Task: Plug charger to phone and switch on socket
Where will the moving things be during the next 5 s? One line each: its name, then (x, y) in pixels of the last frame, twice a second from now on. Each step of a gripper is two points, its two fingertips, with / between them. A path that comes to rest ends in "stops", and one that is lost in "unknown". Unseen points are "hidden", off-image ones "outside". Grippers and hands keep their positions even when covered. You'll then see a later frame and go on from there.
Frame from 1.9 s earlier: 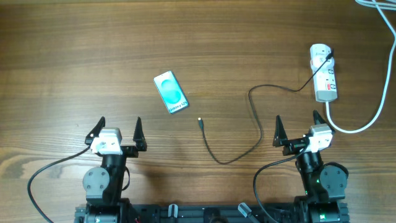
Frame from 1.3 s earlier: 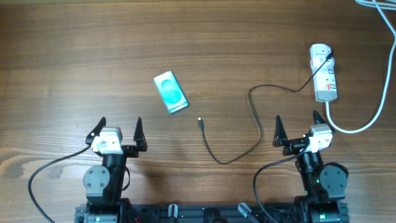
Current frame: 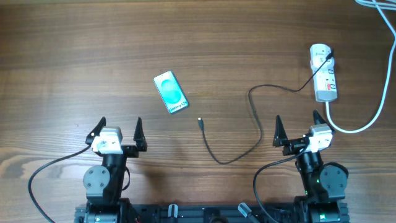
robot's left gripper: (105, 118)/(138, 119) (105, 118)/(138, 119) (105, 118)/(138, 119) (105, 118)/(138, 119) (105, 118)/(138, 119) (119, 112)/(150, 120) (106, 76)/(138, 69) (134, 73)/(147, 65) (163, 85)/(168, 83) (156, 93)/(181, 83) (160, 92)/(185, 81)

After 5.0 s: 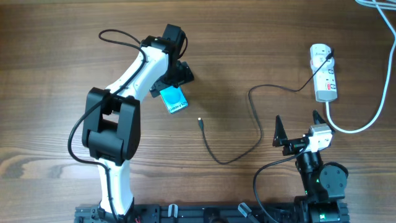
phone with turquoise screen: (171, 92) (170, 92) (169, 92) (171, 92) (191, 112) (190, 112) (190, 112) (186, 110) (178, 106) (171, 102) (169, 102)
robot's left gripper: (160, 92)/(185, 81) (159, 91)/(184, 81) (155, 92)/(179, 80) (160, 101)/(182, 92) (182, 127)/(208, 121) (177, 115)/(202, 105) (177, 110)/(202, 101) (176, 108)/(202, 100) (176, 109)/(200, 105) (149, 96)/(174, 89) (154, 104)/(178, 96)

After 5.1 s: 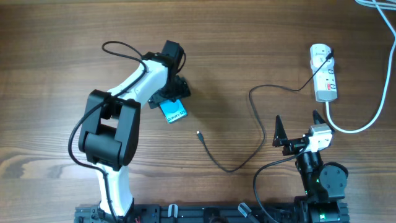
phone with turquoise screen: (170, 102) (175, 102) (172, 102) (174, 101) (175, 101) (178, 100) (177, 100) (175, 100) (178, 102) (181, 101) (185, 97)
robot's left gripper: (159, 105)/(182, 98) (166, 108)/(192, 101) (162, 103)/(181, 98) (163, 102)/(189, 95) (165, 106)/(191, 100) (166, 107)/(192, 100) (170, 108)/(188, 102) (166, 107)/(183, 100) (170, 108)/(188, 101) (177, 106)/(194, 100) (187, 96)/(199, 89)
robot's right gripper: (278, 116)/(312, 111) (278, 116)/(312, 111) (278, 116)/(312, 111) (278, 116)/(312, 111) (278, 116)/(312, 111) (278, 116)/(312, 111) (278, 116)/(312, 111) (278, 116)/(312, 111) (278, 116)/(312, 111) (271, 119)/(303, 111) (270, 113)/(298, 105)

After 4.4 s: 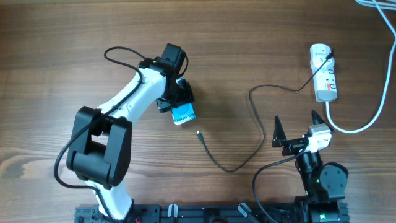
phone with turquoise screen: (180, 102) (184, 97) (189, 93) (192, 90) (191, 89) (185, 69) (176, 57) (171, 57) (173, 53) (174, 51) (176, 55)
robot's left gripper: (173, 107)/(190, 101) (187, 97)/(200, 90) (188, 95)/(200, 89) (188, 95)/(200, 89) (185, 95)/(200, 88) (189, 80)/(195, 74) (175, 57)/(173, 61) (178, 52)/(178, 54) (182, 55)/(181, 56) stops
robot's right gripper: (277, 117)/(310, 111) (267, 122)/(293, 109) (243, 84)/(260, 89) (182, 103)/(195, 103) (191, 101)/(192, 101) (188, 84)/(188, 84) (181, 72)/(181, 72) (173, 75)/(173, 75) (175, 75)/(175, 75) (176, 70)/(177, 70) (178, 72)/(178, 72)

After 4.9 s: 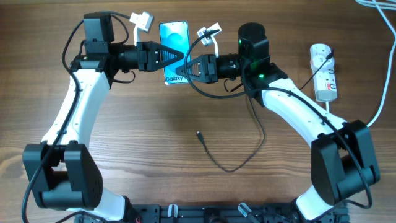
phone with turquoise screen: (176, 53) (175, 73) (174, 94) (174, 109) (177, 111) (177, 111) (159, 87) (152, 81) stops
robot's left gripper: (182, 55)/(182, 55) (183, 56)/(183, 56) (170, 88)/(170, 88) (175, 115)/(176, 115) (177, 114)/(180, 113) (179, 112)/(179, 112) (170, 72)/(170, 71) (154, 80)/(154, 80) stops
robot's right gripper: (177, 72)/(178, 72) (179, 76)/(180, 76) (194, 80)/(207, 86) (220, 88)/(245, 95) (220, 88)/(245, 95) (220, 88)/(245, 95) (220, 88)/(245, 95) (220, 88)/(245, 95) (218, 82)/(243, 90) (203, 118)/(203, 118) (198, 137)/(198, 137)

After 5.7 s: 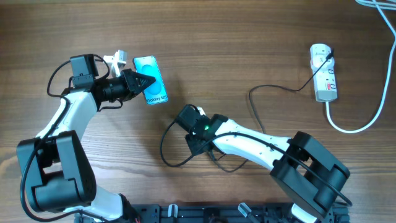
phone with turquoise screen: (150, 81) (151, 87) (153, 90) (154, 90) (155, 90) (157, 90) (161, 90) stops
black charging cable: (259, 119) (258, 118) (258, 118) (251, 117) (244, 115) (239, 113) (239, 110) (239, 110) (239, 109) (240, 107) (241, 105)
robot's left gripper: (153, 80)/(154, 80) (154, 87)/(154, 87) (155, 90)/(155, 90) (155, 91)/(156, 91) (158, 90)/(158, 90) (158, 90)/(159, 89) (165, 91)/(165, 91) stops
robot's right gripper: (197, 143)/(203, 141) (201, 147)/(207, 144) (196, 146)/(203, 142) (200, 144)/(201, 144) (174, 130)/(174, 130) (164, 137)/(164, 137) (167, 128)/(167, 128) (168, 127)/(168, 127) (168, 126)/(168, 126) (165, 126)/(166, 126) (174, 115)/(174, 115)

